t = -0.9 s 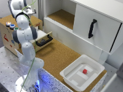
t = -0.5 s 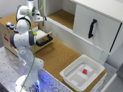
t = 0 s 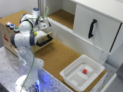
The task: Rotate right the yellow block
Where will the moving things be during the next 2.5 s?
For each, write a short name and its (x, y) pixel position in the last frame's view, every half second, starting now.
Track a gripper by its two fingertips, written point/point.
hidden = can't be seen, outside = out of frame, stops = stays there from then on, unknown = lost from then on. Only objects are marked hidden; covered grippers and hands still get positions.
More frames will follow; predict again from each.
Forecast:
gripper: (40, 29)/(34, 31) (39, 30)/(33, 32) (38, 31)/(33, 33) (36, 31)/(33, 33) stops

